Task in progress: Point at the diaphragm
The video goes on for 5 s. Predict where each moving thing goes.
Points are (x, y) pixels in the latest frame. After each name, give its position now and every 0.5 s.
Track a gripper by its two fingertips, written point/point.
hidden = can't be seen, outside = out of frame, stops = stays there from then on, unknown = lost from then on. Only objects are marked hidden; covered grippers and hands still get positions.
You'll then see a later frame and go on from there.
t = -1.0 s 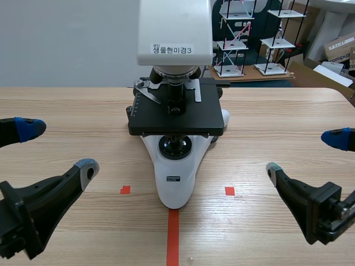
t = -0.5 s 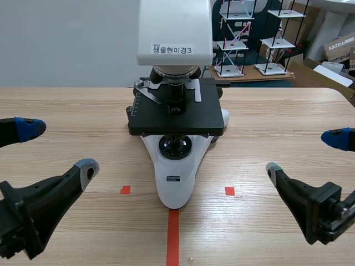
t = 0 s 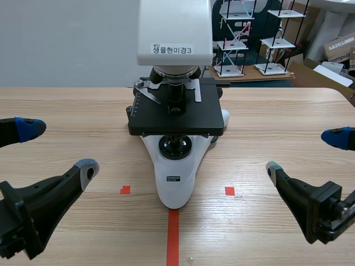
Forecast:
robot's left gripper: (44, 131)/(88, 162) (44, 131)/(88, 162) (55, 175)/(55, 175) (30, 242)/(30, 242) (73, 225)/(73, 225) (110, 191)/(110, 191) (126, 181)/(126, 181) (126, 180)/(126, 180) (136, 185)/(136, 185) (129, 176)/(129, 176) (136, 174)/(136, 174)

